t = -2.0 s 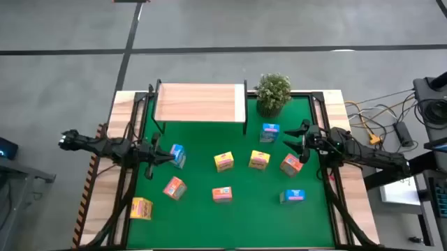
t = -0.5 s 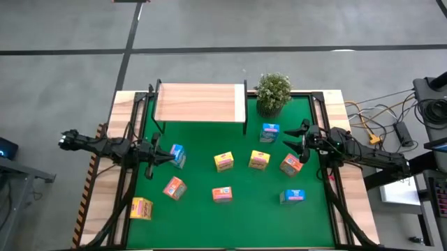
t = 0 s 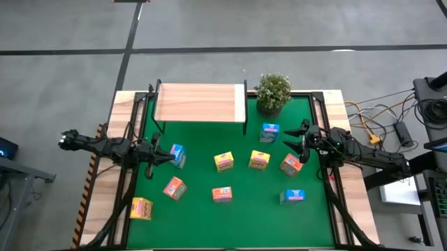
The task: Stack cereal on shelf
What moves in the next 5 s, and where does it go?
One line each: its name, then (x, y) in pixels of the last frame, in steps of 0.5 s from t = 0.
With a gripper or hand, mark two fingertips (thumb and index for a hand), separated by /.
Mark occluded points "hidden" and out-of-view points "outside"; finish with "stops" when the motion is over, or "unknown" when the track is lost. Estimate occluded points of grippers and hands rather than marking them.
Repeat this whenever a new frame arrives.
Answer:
robot's left gripper: (175, 158)/(175, 158) (175, 158)/(175, 158) (175, 158)/(175, 158) (169, 152)/(169, 152) (157, 143)/(157, 143) (158, 137)/(158, 137) (183, 135)/(183, 135) (175, 147)/(175, 147) (177, 153)/(177, 153) (206, 162)/(207, 163) (221, 155)/(222, 163)
robot's right gripper: (280, 143)/(281, 135) (280, 143)/(281, 135) (280, 143)/(281, 135) (280, 143)/(281, 136) (282, 135)/(282, 129) (292, 126)/(291, 120) (296, 112)/(298, 107) (302, 104)/(308, 100) (312, 106)/(315, 99) (309, 108)/(313, 101) (303, 110)/(306, 103)

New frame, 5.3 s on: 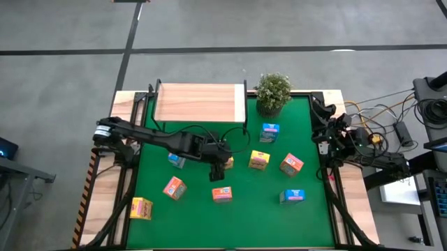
yellow cereal box: (224, 162) (224, 162) (224, 162) (226, 161) (229, 161) (219, 133) (199, 97) (182, 83) (174, 83) stops
hand on the left: outside outside outside outside outside outside (143, 250)/(147, 241) (129, 244)/(126, 235) (113, 238)/(105, 230) (112, 239)/(104, 232) (111, 241)/(105, 234)
robot's left gripper: (226, 153)/(227, 164) (225, 152)/(228, 165) (224, 153)/(226, 165) (224, 155)/(225, 163) (230, 155)/(229, 163) (216, 127)/(213, 135) (200, 85)/(199, 93) (181, 76)/(180, 82) (175, 75)/(175, 80) stops

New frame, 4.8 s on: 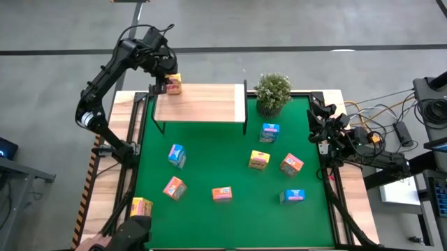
hand on the left: (111, 241)/(104, 234) (111, 241)/(105, 234) (110, 242)/(112, 234) (108, 241)/(117, 219) (106, 244)/(113, 229) outside outside outside outside outside outside
robot's left gripper: (173, 77)/(173, 83) (173, 75)/(172, 83) (172, 75)/(172, 83) (173, 75)/(172, 84) (172, 71)/(172, 81) (177, 60)/(180, 71) (199, 94)/(199, 106) (190, 110)/(191, 123) (176, 108)/(177, 121) (180, 115)/(181, 127) (179, 116)/(179, 128)
robot's right gripper: (299, 111)/(303, 104) (299, 111)/(303, 104) (299, 111)/(303, 104) (299, 111)/(303, 104) (300, 111)/(303, 104) (300, 111)/(303, 104) (296, 113)/(300, 106) (275, 112)/(279, 105) (270, 120)/(275, 112) (271, 131)/(274, 122) (268, 133)/(272, 122)

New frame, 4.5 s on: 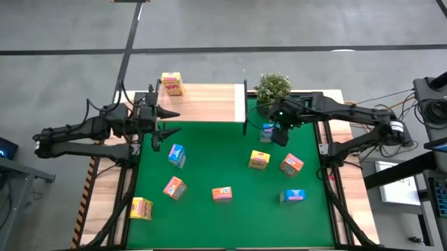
blue cereal box: (270, 133) (270, 133) (270, 133) (269, 133) (268, 129) (261, 117) (244, 109) (222, 99) (217, 96) stops
robot's right gripper: (271, 131)/(274, 122) (268, 133)/(272, 122) (269, 135)/(271, 124) (267, 134)/(269, 127) (269, 128)/(270, 123) (265, 114)/(267, 109) (242, 107)/(243, 102) (218, 99)/(220, 93) (214, 95)/(216, 86) (216, 90)/(219, 79) (228, 103)/(229, 103)

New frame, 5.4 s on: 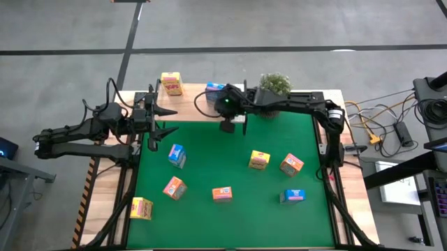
blue cereal box: (215, 94) (214, 92) (214, 88) (215, 83) (215, 84) (215, 84) (213, 84) (209, 84) stops
robot's right gripper: (219, 110)/(219, 110) (216, 104)/(216, 104) (213, 97)/(213, 97) (214, 92)/(214, 92) (218, 96)/(218, 96) (228, 90)/(228, 90) (224, 85)/(224, 85) (219, 87)/(219, 87) (217, 90)/(217, 90) (209, 102)/(209, 102) (210, 95)/(210, 95)

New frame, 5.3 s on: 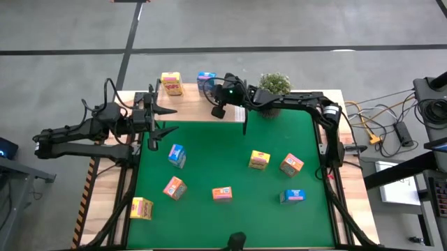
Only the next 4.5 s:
hand on the right: outside outside outside (228, 250)/(231, 247) outside (250, 248)/(254, 241) (247, 246)/(250, 238) (244, 245)/(246, 236) stops
robot's right gripper: (211, 92)/(211, 92) (211, 92)/(211, 92) (205, 93)/(205, 93) (205, 91)/(205, 91) (206, 90)/(206, 90) (219, 91)/(219, 91) (219, 80)/(219, 80) (216, 78)/(216, 78) stops

